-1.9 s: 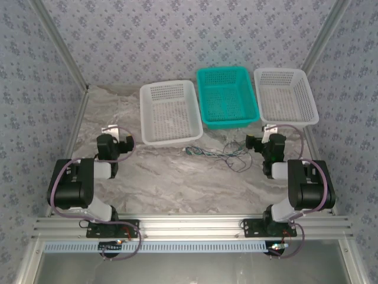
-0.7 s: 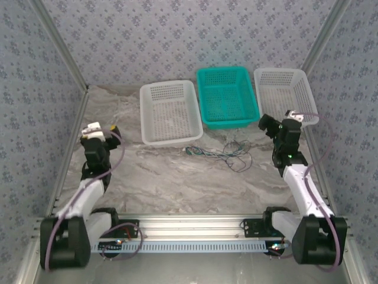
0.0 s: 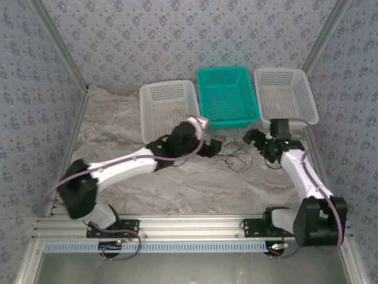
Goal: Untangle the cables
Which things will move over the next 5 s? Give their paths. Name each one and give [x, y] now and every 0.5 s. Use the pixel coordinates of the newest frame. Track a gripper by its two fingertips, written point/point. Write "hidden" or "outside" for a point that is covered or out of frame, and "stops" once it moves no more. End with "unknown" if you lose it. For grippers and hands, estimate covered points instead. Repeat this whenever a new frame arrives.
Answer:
white cable: [217, 153] [217, 153] [218, 153] [222, 150] [228, 143] [232, 139] [233, 138] [228, 146] [220, 156] [219, 156] [226, 157]
green cable: [215, 153] [215, 153] [215, 153] [215, 153] [217, 150] [221, 150] [233, 148] [228, 151] [214, 158] [213, 157] [221, 156]
dark purple cable: [229, 157] [229, 157] [229, 157] [228, 154] [226, 147] [226, 147] [238, 147] [234, 157] [223, 170] stops
robot's left gripper: [201, 134]/[219, 142] [234, 146]/[247, 155] [241, 149]/[247, 155] [244, 149]/[244, 149] [238, 117]/[238, 117] [241, 121]/[241, 121] [216, 113]/[216, 113] [213, 115]/[213, 115] [215, 117]/[215, 117] [215, 117]/[215, 117] [197, 116]/[197, 116]
robot's right gripper: [247, 139]/[262, 152] [266, 144]/[278, 161] [267, 146]/[279, 163] [265, 146]/[278, 163] [243, 145]/[252, 157] [235, 137]/[238, 140] [253, 146]/[253, 146] [244, 144]/[253, 150] [215, 133]/[229, 128] [217, 130]/[218, 129] [238, 133]/[239, 133]

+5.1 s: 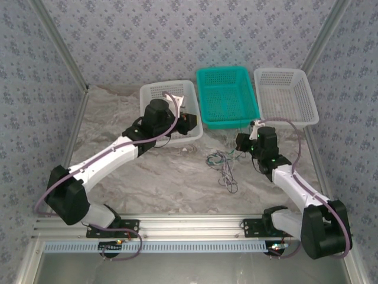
white cable: [228, 157] [224, 157] [225, 156] [229, 154] [221, 137] [204, 137] [205, 146] [209, 159] [204, 157] [187, 149] [175, 140]
green cable: [223, 156] [220, 155] [221, 154] [225, 151] [239, 139] [235, 141] [226, 152] [211, 161] [210, 161] [209, 164] [213, 165]
dark purple cable: [224, 170] [226, 167] [227, 166] [230, 164] [239, 156] [235, 151] [225, 158] [209, 165] [209, 166] [206, 167] [203, 158]
robot's left gripper: [195, 117]/[198, 118] [213, 128]/[217, 127] [226, 138]/[229, 139] [221, 134]/[221, 134] [176, 119]/[176, 119] [137, 121]/[137, 121] [160, 118]/[160, 118] [174, 121]/[174, 121] [168, 121]/[168, 121] [135, 114]/[135, 114] [97, 130]/[97, 130]
robot's right gripper: [238, 135]/[238, 136] [230, 131]/[231, 131] [229, 128]/[230, 128] [239, 129]/[240, 129] [260, 137]/[261, 138] [266, 145]/[266, 146] [257, 152]/[265, 157] [213, 149]/[229, 140] [188, 159]/[195, 145] [195, 155]/[195, 154] [210, 142]/[210, 141]

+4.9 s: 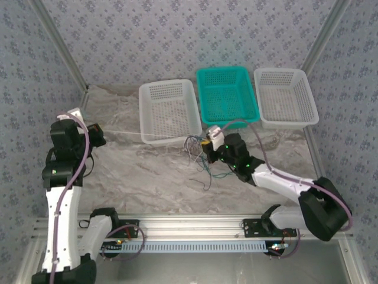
white cable: [172, 140] [185, 141] [198, 143] [211, 144] [215, 144] [215, 142] [240, 144] [244, 142] [233, 139] [222, 137] [240, 144]
green cable: [209, 164] [229, 168] [225, 162] [221, 156] [219, 154] [220, 153] [241, 160] [243, 162] [235, 159] [228, 156] [240, 166]
dark purple cable: [198, 159] [220, 158] [217, 156] [213, 154] [212, 154] [213, 152] [244, 149] [249, 151] [235, 148] [221, 146] [242, 155]
robot's left gripper: [95, 126]/[95, 126] [97, 131]/[97, 131] [134, 126]/[136, 126] [166, 133]/[178, 144] [199, 139]/[206, 145] [206, 143]/[206, 143] [181, 129]/[181, 129] [188, 138]/[191, 141] [205, 133]/[210, 138] [203, 135]/[203, 135] [165, 121]/[165, 121]
robot's right gripper: [204, 143]/[204, 142] [237, 144]/[237, 144] [234, 143]/[234, 143] [229, 132]/[229, 132] [225, 131]/[226, 131] [227, 131]/[228, 131] [263, 137]/[264, 138] [256, 138]/[256, 139] [234, 130]/[234, 130] [243, 131]/[244, 131] [269, 148]/[270, 149]

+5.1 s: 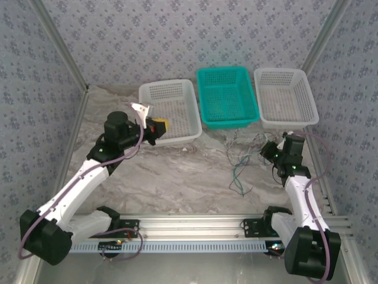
white cable: [246, 144] [219, 136] [218, 137] [218, 136] [212, 141] [206, 147] [206, 150] [217, 146] [223, 148] [217, 147] [213, 148]
green cable: [242, 167] [223, 148] [220, 150] [219, 150] [220, 154] [221, 159] [224, 160] [234, 159] [239, 162] [234, 156] [233, 157]
dark purple cable: [246, 157] [223, 147] [215, 151] [212, 152] [208, 153] [204, 159] [206, 162] [214, 160] [220, 162] [216, 161] [213, 162]
robot's left gripper: [168, 122]/[168, 122] [190, 133]/[196, 138] [207, 138]/[211, 143] [208, 140]/[208, 141] [206, 142]/[206, 142] [206, 137]/[206, 137] [204, 134]/[204, 134] [149, 105]/[149, 105] [172, 117]/[176, 120] [198, 142]/[203, 149] [207, 131]/[209, 136]
robot's right gripper: [265, 147]/[265, 147] [237, 129]/[237, 129] [228, 131]/[229, 131] [230, 130]/[231, 130] [228, 130]/[236, 129] [215, 152]/[232, 149] [209, 146]/[217, 145] [224, 145]/[225, 145] [229, 149]/[230, 149] [219, 141]/[220, 141] [217, 145]/[218, 144]

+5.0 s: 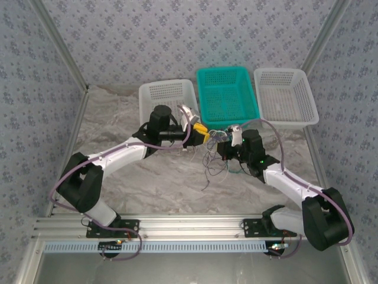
robot's left gripper: [207, 131]/[209, 136] [208, 135]/[209, 138] [204, 133]/[204, 133] [182, 119]/[182, 119] [146, 101]/[146, 101] [184, 119]/[189, 124] [198, 143]/[201, 148] [200, 142]/[200, 142] [203, 134]/[203, 134] [203, 139]/[203, 139] [201, 134]/[203, 139]
robot's right gripper: [217, 145]/[218, 144] [216, 145]/[218, 144] [220, 142]/[221, 142] [213, 149]/[214, 149] [223, 153]/[224, 152] [222, 156]/[223, 155] [221, 151]/[222, 151] [223, 153]/[225, 153] [220, 147]/[237, 135] [202, 143]/[207, 132] [201, 132]/[202, 132]

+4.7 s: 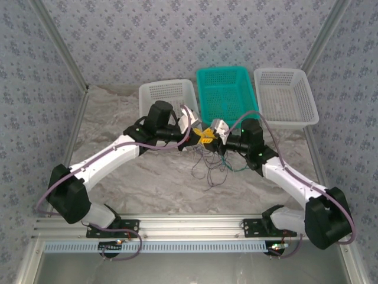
white cable: [209, 148] [212, 142] [210, 138] [207, 135] [204, 133] [207, 130] [204, 130] [186, 125] [162, 111] [138, 97] [158, 84]
green cable: [228, 160] [226, 157] [222, 155] [218, 153] [214, 151] [219, 140] [234, 132] [249, 138] [257, 143] [265, 148] [264, 151]
dark purple cable: [210, 167] [211, 165] [210, 164] [209, 164] [208, 164] [206, 160] [207, 158] [214, 159] [225, 159] [236, 159] [238, 159]
robot's left gripper: [204, 137]/[204, 137] [189, 134]/[195, 145] [192, 132]/[199, 143] [201, 129]/[205, 139] [204, 134]/[204, 134] [194, 137]/[194, 137] [176, 134]/[176, 134] [152, 131]/[152, 131] [116, 126]/[116, 126] [117, 90]/[117, 90] [141, 39]/[141, 39]
robot's right gripper: [201, 139]/[203, 134] [206, 128]/[206, 127] [206, 125]/[206, 125] [203, 122]/[204, 121] [203, 119]/[204, 118] [225, 111]/[226, 111] [254, 111]/[255, 111] [275, 122]/[275, 122] [300, 143]/[300, 143] [288, 139]/[288, 139] [280, 136]/[281, 136]

